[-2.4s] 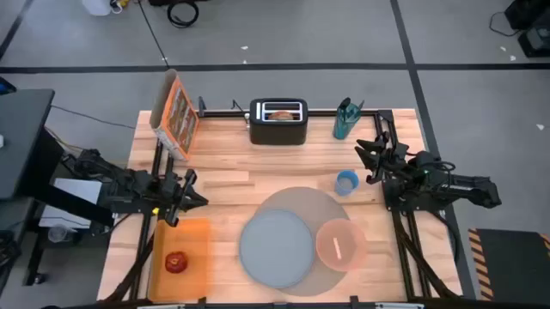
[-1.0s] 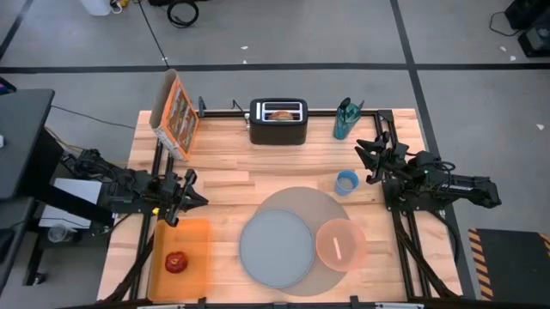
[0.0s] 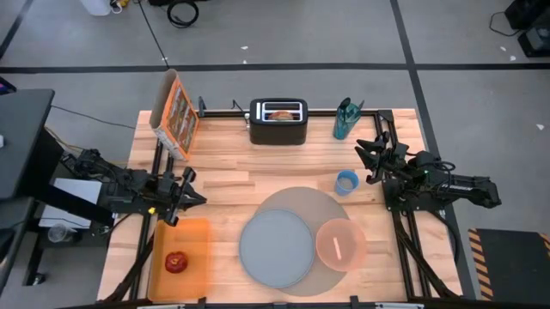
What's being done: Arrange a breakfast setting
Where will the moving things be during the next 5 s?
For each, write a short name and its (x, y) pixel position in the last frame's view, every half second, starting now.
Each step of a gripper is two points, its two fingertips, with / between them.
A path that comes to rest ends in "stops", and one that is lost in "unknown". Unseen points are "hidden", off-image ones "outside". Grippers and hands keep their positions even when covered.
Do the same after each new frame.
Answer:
robot's left gripper: (207, 200)/(207, 202) (206, 200)/(206, 202) (199, 177)/(199, 178) (175, 174)/(176, 174) (169, 164)/(180, 167) (159, 152)/(173, 154) (166, 146)/(179, 148) (170, 153)/(183, 155) (170, 163)/(182, 167) (171, 147)/(184, 152) (163, 152)/(176, 155)
robot's right gripper: (355, 146)/(357, 140) (363, 141)/(364, 134) (366, 150)/(365, 143) (351, 157)/(351, 150) (350, 162)/(349, 154) (342, 172)/(340, 165) (333, 178)/(331, 170) stops

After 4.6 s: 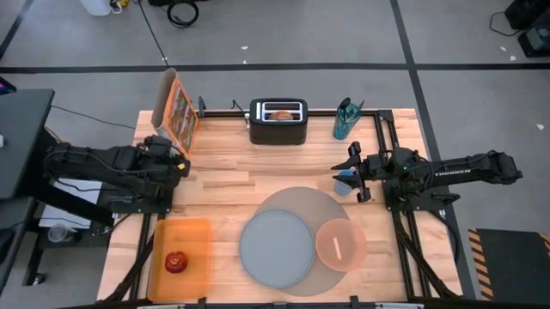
orange cereal box: (175, 116) (175, 116) (175, 115) (176, 113) (178, 110) (186, 105) (208, 104) (233, 133) (253, 181) (266, 205) (273, 210)
robot's left gripper: (172, 150)/(184, 155) (163, 151)/(177, 154) (160, 143)/(178, 144) (172, 139)/(189, 140) (177, 148)/(192, 148) (185, 145)/(191, 146) (197, 135)/(199, 136) (201, 158)/(202, 159) (212, 197)/(212, 199) (216, 200)/(215, 202) (227, 203)/(226, 205)
robot's right gripper: (332, 176)/(331, 168) (333, 177)/(332, 169) (334, 179)/(332, 171) (334, 184)/(332, 176) (330, 184)/(328, 176) (330, 182)/(328, 174) (328, 180)/(327, 172) (329, 174)/(328, 166) (328, 175)/(328, 168) (322, 194)/(322, 185) (335, 207)/(335, 198)

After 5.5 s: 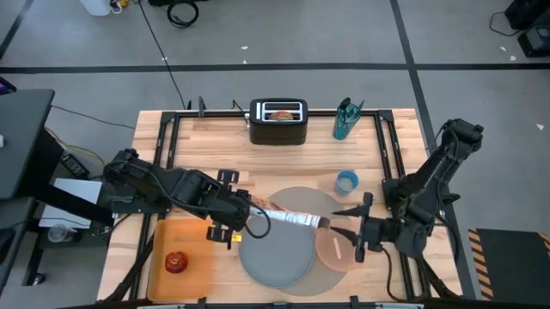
orange cereal box: (281, 215) (288, 217) (295, 219) (300, 221) (301, 224) stops
robot's left gripper: (237, 206)/(237, 208) (245, 206)/(245, 207) (255, 203)/(254, 205) (258, 206)/(258, 208) (271, 208)/(267, 220) (257, 198)/(253, 217) (235, 201)/(236, 219) (246, 202)/(246, 219) (258, 204)/(256, 222) (262, 206)/(259, 224) (262, 211)/(259, 224)
robot's right gripper: (330, 226)/(332, 212) (331, 225)/(335, 210) (331, 226)/(332, 217) (333, 225)/(333, 225) (335, 229)/(335, 229) stops

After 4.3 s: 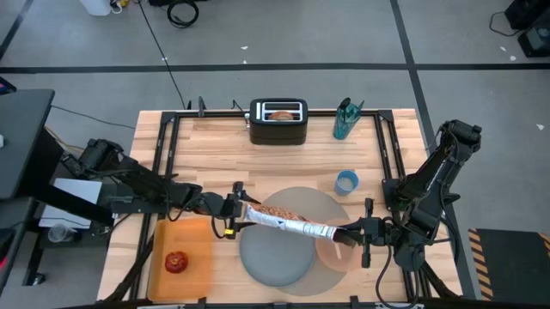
orange cereal box: (297, 224) (297, 225) (297, 224) (297, 223) (297, 221) (298, 219) (302, 221) (310, 222) (314, 223) (319, 223) (322, 224)
robot's left gripper: (260, 204)/(258, 223) (263, 209)/(259, 226) (260, 208)/(257, 222) (261, 206)/(258, 220) (261, 202)/(257, 216) (263, 204)/(260, 217) (266, 203)/(262, 217) (275, 202)/(271, 216) (275, 199)/(271, 213) (281, 204)/(276, 218) (284, 203)/(280, 217)
robot's right gripper: (335, 228)/(335, 228) (335, 228)/(335, 228) (338, 235)/(338, 233) (346, 235)/(346, 227) (355, 242)/(354, 234) (368, 245)/(366, 236) (380, 250)/(378, 241) (381, 244)/(379, 235) (390, 247)/(388, 237) stops

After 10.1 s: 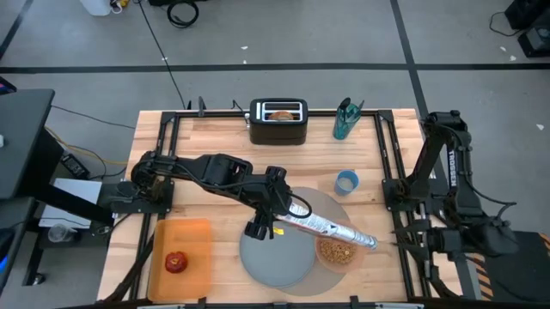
orange cereal box: (321, 226) (319, 226) (320, 226) (321, 225) (321, 223) (321, 223) (319, 225) (317, 227) (312, 226) (305, 223) (299, 223)
robot's left gripper: (286, 203)/(282, 218) (284, 203)/(280, 218) (284, 203)/(280, 218) (285, 204)/(281, 218) (281, 203)/(277, 218) (272, 206)/(269, 220) (272, 206)/(269, 223) (266, 213)/(262, 230) (267, 213)/(263, 230) (262, 210)/(258, 228) (252, 207)/(250, 226)
robot's right gripper: (390, 243)/(390, 233) (378, 249)/(377, 240) (378, 244)/(378, 236) (369, 239)/(369, 230) (364, 232)/(366, 223) (363, 223)/(364, 214) (363, 225)/(365, 216) (364, 228)/(366, 218) (356, 226)/(356, 221) (348, 220)/(348, 220) (340, 219)/(340, 219)

